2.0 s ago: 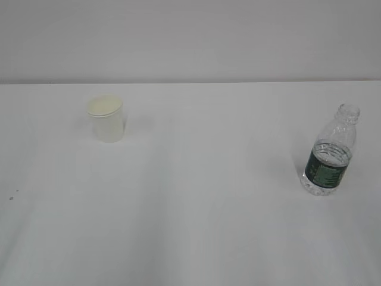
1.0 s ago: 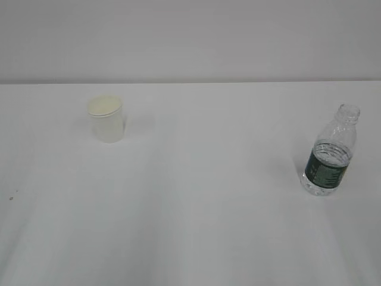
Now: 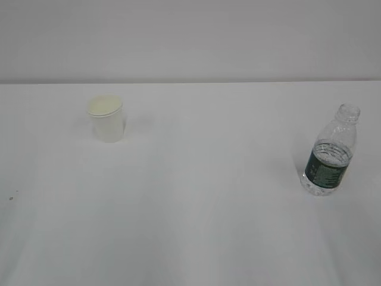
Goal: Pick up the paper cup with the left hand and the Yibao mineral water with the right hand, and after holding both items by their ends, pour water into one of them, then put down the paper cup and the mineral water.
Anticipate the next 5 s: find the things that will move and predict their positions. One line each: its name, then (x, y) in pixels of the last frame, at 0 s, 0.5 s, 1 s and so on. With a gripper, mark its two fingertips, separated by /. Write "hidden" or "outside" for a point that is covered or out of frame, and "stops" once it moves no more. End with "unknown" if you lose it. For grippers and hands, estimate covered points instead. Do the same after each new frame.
robot's left gripper: outside outside outside outside/(12, 213) outside/(31, 195) outside/(22, 174) (3, 174)/(31, 176) (12, 184)/(39, 188) (9, 175)/(37, 179) outside/(7, 165) (2, 172)/(22, 177)
robot's right gripper: outside outside (377, 237)/outside (362, 201)/outside (351, 182)/outside (354, 173)/outside (352, 172)/outside (350, 171)/(379, 168) (351, 169)/(380, 165) (342, 182)/(371, 177) (352, 205)/outside

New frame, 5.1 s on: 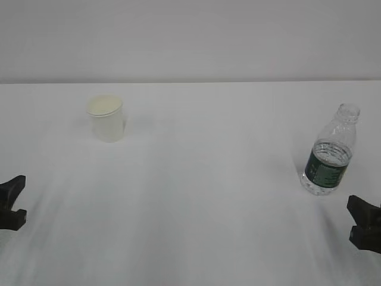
robot's left gripper: (1, 175)/(21, 180) outside/(7, 179) (5, 192)/(32, 192) (7, 204)/(40, 205) (8, 196)/(40, 197) (13, 187)/(45, 189) (12, 184)/(44, 186) stops
robot's right gripper: (352, 205)/(380, 204) (348, 204)/(377, 203) (341, 205)/(369, 204) (330, 210)/(364, 203) (334, 202)/(371, 195) (327, 215)/(363, 208) (318, 197)/(353, 191) (310, 193)/(344, 187) (311, 185)/(345, 181) (307, 186)/(339, 182) (308, 184)/(341, 181)

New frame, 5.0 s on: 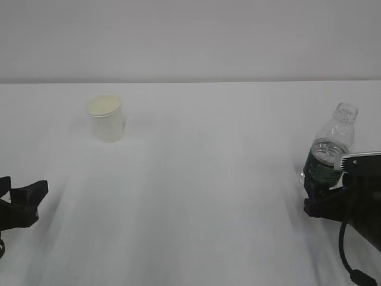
clear water bottle with green label: (329, 151) (328, 151) (326, 150) (326, 150) (328, 150) (328, 149) (327, 148) (324, 147) (325, 147) (327, 147) (334, 144)
robot's right gripper: (307, 184)/(340, 181) (304, 173)/(337, 170) (303, 177)/(335, 174) (298, 168)/(330, 165) (301, 167)/(333, 164) (300, 158)/(332, 154) (300, 155)/(332, 151) (302, 155)/(330, 151) (303, 155)/(330, 151) (304, 155)/(331, 151) (311, 154)/(340, 150)

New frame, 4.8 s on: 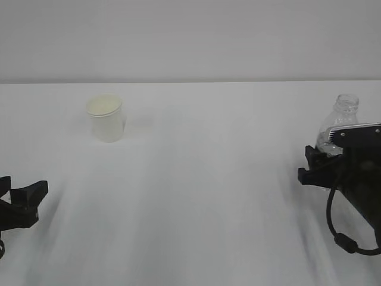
clear water bottle with green label: (333, 145) (337, 142) (317, 141) (302, 145) (320, 137) (337, 135) (326, 140) (320, 143) (317, 144) (317, 144) (315, 147)
robot's left gripper: (13, 183)/(43, 186) (13, 183)/(43, 186) (17, 184)/(46, 187) (18, 184)/(46, 187) (18, 184)/(46, 187) (19, 184)/(46, 187) (19, 184)/(46, 187) (22, 183)/(49, 187) (46, 164)/(74, 171) (59, 158)/(85, 165) (70, 154)/(96, 160)
robot's right gripper: (309, 153)/(337, 149) (312, 151)/(340, 146) (289, 149)/(315, 142) (271, 157)/(295, 148) (287, 150)/(311, 142) (306, 146)/(330, 139) (288, 155)/(309, 145) (286, 155)/(306, 145) (284, 157)/(304, 147) (283, 157)/(303, 147) (282, 162)/(302, 151)

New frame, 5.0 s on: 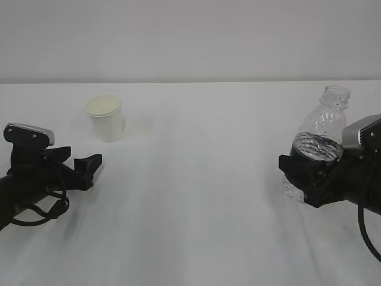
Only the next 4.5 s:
white paper cup: (107, 119) (107, 119) (107, 119) (107, 119) (107, 119) (106, 118) (106, 117) (106, 115) (106, 110) (107, 105)
robot's left gripper: (71, 154)/(97, 159) (81, 142)/(106, 147) (85, 131)/(109, 136) (88, 124)/(112, 130) (93, 126)/(116, 131) (97, 122)/(119, 126) (102, 122)/(124, 126) (104, 122)/(123, 126) (104, 123)/(122, 126) (106, 112)/(124, 116)

